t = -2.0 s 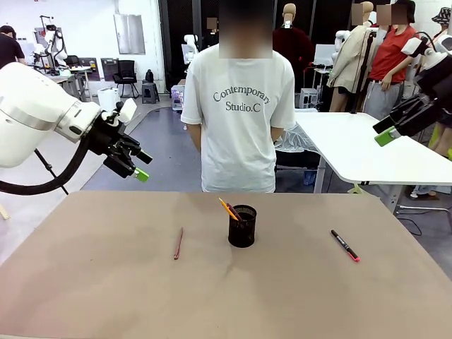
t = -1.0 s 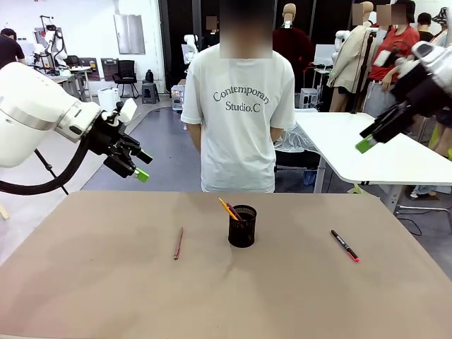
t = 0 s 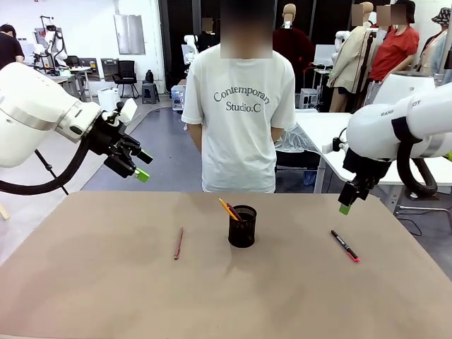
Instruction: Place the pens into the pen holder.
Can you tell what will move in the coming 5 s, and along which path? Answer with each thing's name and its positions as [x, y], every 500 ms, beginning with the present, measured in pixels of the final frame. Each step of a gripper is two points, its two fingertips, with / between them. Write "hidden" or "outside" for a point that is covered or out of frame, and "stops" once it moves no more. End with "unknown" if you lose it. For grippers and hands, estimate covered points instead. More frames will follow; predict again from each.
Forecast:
robot's right gripper: [361, 199]/[343, 212] [361, 200]/[343, 214] [353, 221]/[334, 231] [350, 224]/[328, 230] [349, 230]/[326, 236] [347, 237]/[324, 243] [345, 234]/[322, 240] [344, 231]/[321, 236] [345, 231]/[321, 236] [346, 233]/[323, 238] [341, 234]/[326, 237]

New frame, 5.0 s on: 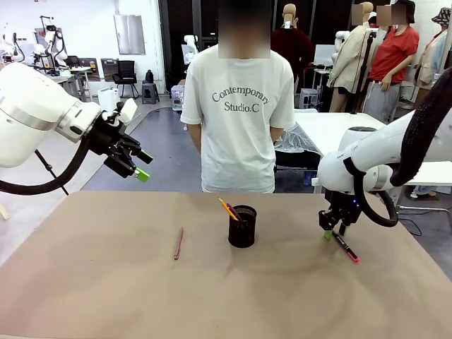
black marker with red cap: [345, 246] [330, 226] [315, 207] [305, 192] [304, 182] [303, 172] [282, 171] [254, 177] [250, 192] [246, 207] [244, 220]
robot's right gripper: [341, 234]/[326, 237] [334, 236]/[331, 237] [312, 216]/[310, 216] [297, 168]/[297, 168] [300, 149]/[301, 149] [301, 148]/[302, 148] [268, 154]/[269, 155] [249, 162]/[250, 163] [244, 171]/[244, 172] [242, 173]/[243, 176] [244, 169]/[248, 175]

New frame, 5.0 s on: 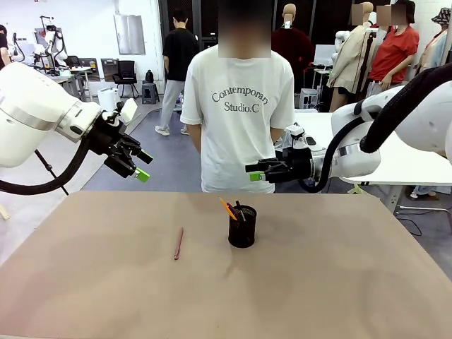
robot's right gripper: [244, 169]/[248, 175] [249, 163]/[254, 172] [252, 164]/[258, 173] [288, 160]/[298, 170] [307, 150]/[316, 164] [311, 154]/[318, 168] stops

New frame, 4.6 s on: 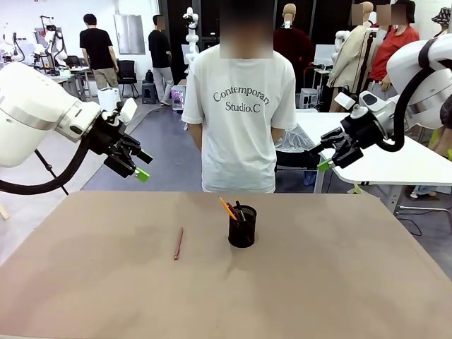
robot's left gripper: [147, 178]/[151, 161] [148, 184]/[147, 169] [166, 209]/[154, 197] [172, 213]/[161, 200] [170, 220]/[151, 210] [194, 217]/[168, 214] [200, 226]/[174, 223] [200, 227]/[173, 224] [195, 229]/[169, 227] [194, 232]/[168, 230] [189, 235]/[173, 234]

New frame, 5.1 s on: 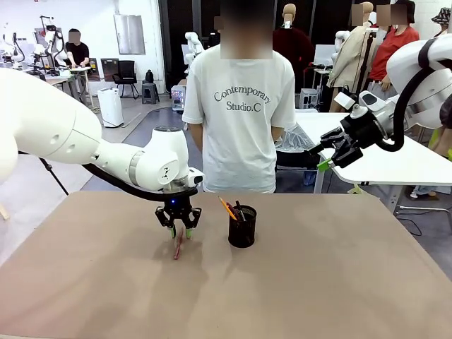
pink pen: [179, 244] [179, 243] [184, 229] [194, 204] [206, 172] [203, 175] [205, 178] [222, 180] [238, 182] [248, 194] [246, 220]
robot's left gripper: [188, 236]/[174, 235] [181, 236]/[178, 236] [194, 226]/[191, 226] [201, 195]/[199, 195] [210, 162]/[209, 162] [201, 169]/[201, 167] [208, 168]/[208, 167] [230, 169]/[230, 167] [250, 175]/[250, 173] [249, 177]/[249, 174] [248, 179]/[248, 172]

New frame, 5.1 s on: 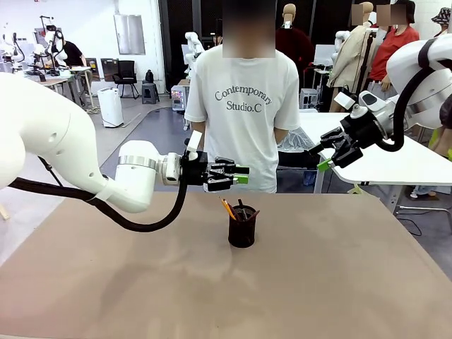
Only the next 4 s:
robot's left gripper: [247, 180]/[248, 171] [242, 184]/[244, 167] [240, 183]/[241, 166] [240, 184]/[242, 167] [211, 194]/[214, 180] [180, 195]/[181, 180] [167, 184]/[165, 168] stops

